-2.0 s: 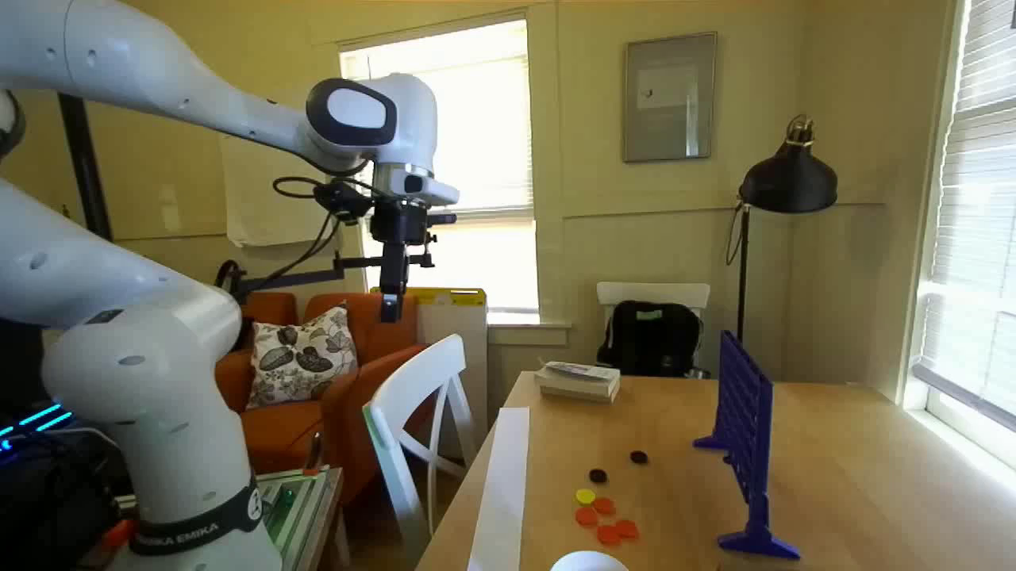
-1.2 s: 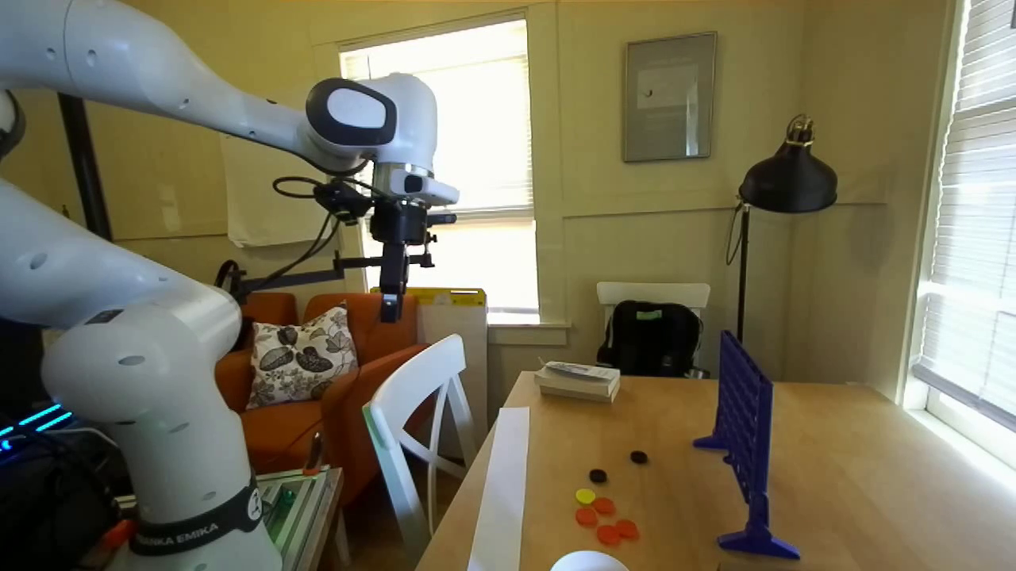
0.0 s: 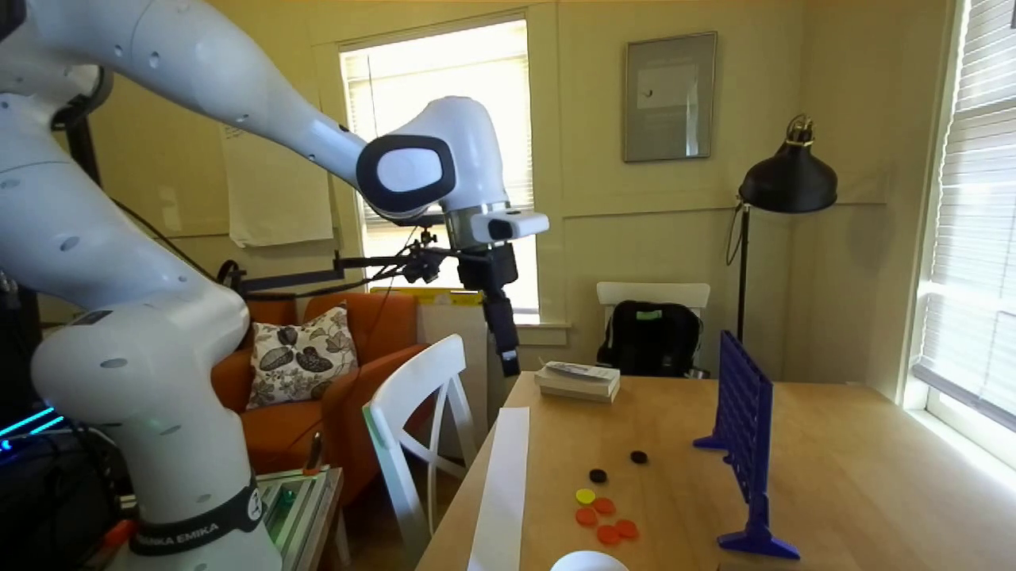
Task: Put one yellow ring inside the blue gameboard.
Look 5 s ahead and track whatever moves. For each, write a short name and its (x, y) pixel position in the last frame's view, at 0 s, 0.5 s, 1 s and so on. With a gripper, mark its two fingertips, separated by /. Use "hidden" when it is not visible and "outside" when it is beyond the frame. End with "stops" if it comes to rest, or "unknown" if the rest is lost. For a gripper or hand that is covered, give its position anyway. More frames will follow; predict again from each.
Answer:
gripper: (514, 374)/(506, 354) (524, 405)/(509, 383) (525, 405)/(510, 383) (547, 420)/(530, 394) (555, 454)/(535, 424) (569, 472)/(545, 440) (580, 491)/(554, 457) (586, 499)/(561, 464) (593, 505)/(566, 469) (603, 510)/(575, 473) (601, 497)/(573, 463)

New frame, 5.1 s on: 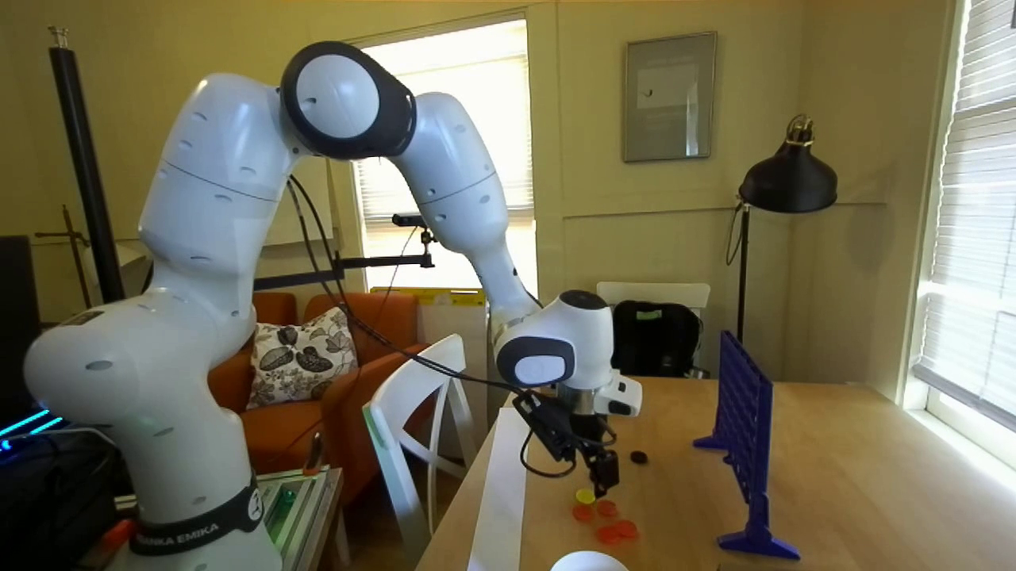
yellow ring: (584, 496) (584, 496) (584, 496) (584, 496) (584, 496) (584, 495) (584, 493) (586, 481) (600, 442) (623, 409) (654, 390)
gripper: (600, 494)/(571, 461) (598, 499)/(569, 465) (600, 502)/(571, 468) (604, 508)/(575, 473) (599, 505)/(571, 471) (595, 503)/(574, 478) (593, 500)/(582, 487) (595, 491)/(584, 479) (606, 446)/(594, 436) (634, 410)/(621, 402) (668, 388)/(654, 381)

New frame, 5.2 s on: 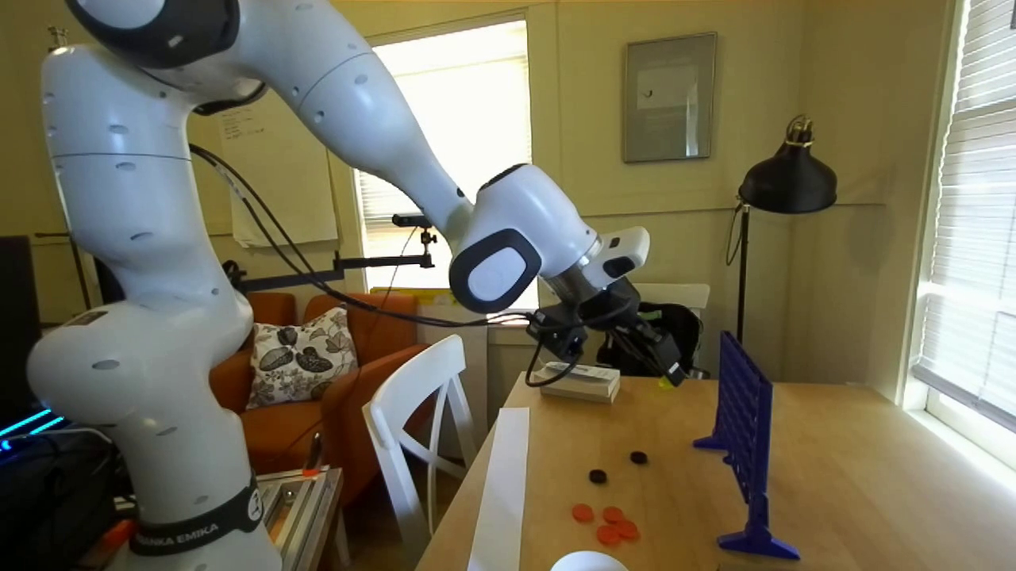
yellow ring: (667, 382) (667, 382) (685, 377) (704, 368) (717, 358) (726, 352) (734, 352) (739, 354) (747, 358) (754, 360) (759, 365)
gripper: (680, 380)/(665, 373) (681, 379)/(666, 372) (697, 374)/(682, 367) (719, 367)/(703, 361) (730, 350)/(713, 345) (739, 342)/(722, 338) (746, 344)/(729, 341) (751, 346)/(734, 342) (757, 350)/(739, 346) (765, 353)/(747, 349) (769, 359)/(751, 354)

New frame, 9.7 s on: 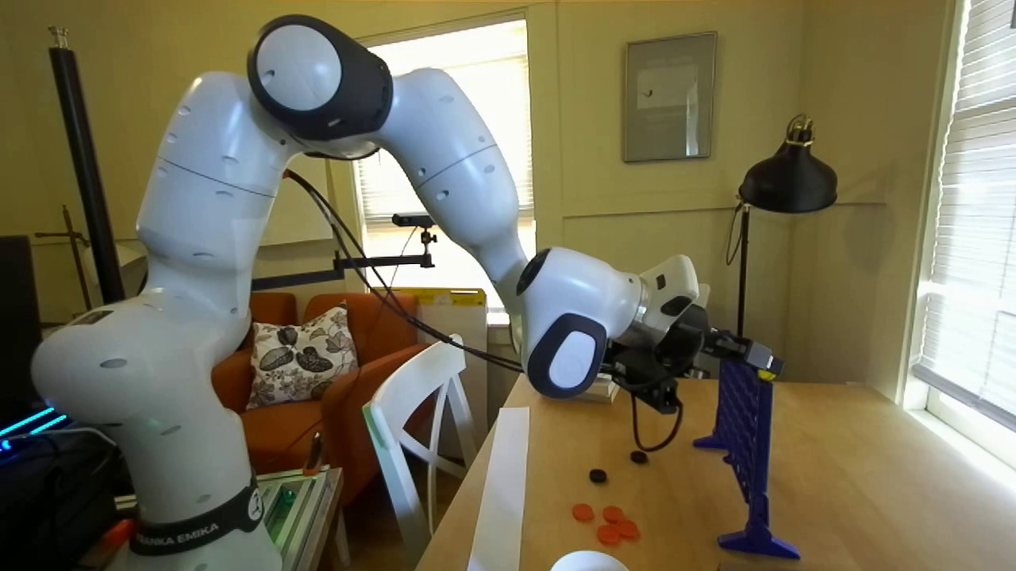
gripper: (777, 366)/(759, 361) (778, 366)/(760, 361) (778, 367)/(760, 361) (778, 367)/(760, 362) (776, 369)/(759, 363) (776, 369)/(759, 364) (778, 373)/(748, 364) (777, 375)/(732, 362) (770, 371)/(726, 358) (763, 370)/(720, 356) (755, 360)/(715, 346)

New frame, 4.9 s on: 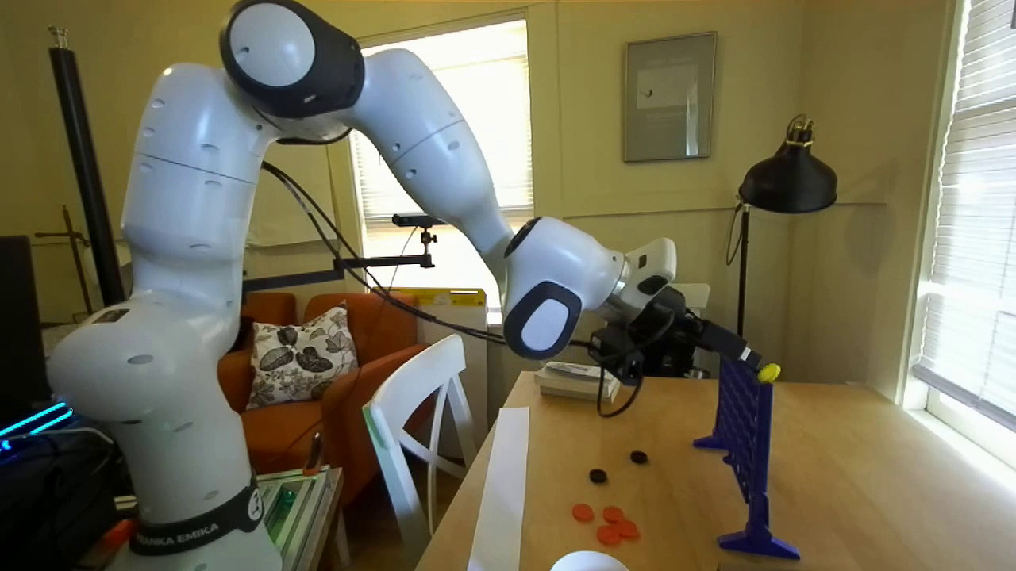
gripper: (755, 360)/(715, 346) (760, 370)/(718, 353) (778, 362)/(744, 351) (771, 347)/(762, 344) (773, 347)/(772, 346) (779, 349)/(779, 349) (787, 350)/(787, 350) (783, 354)/(783, 354) stops

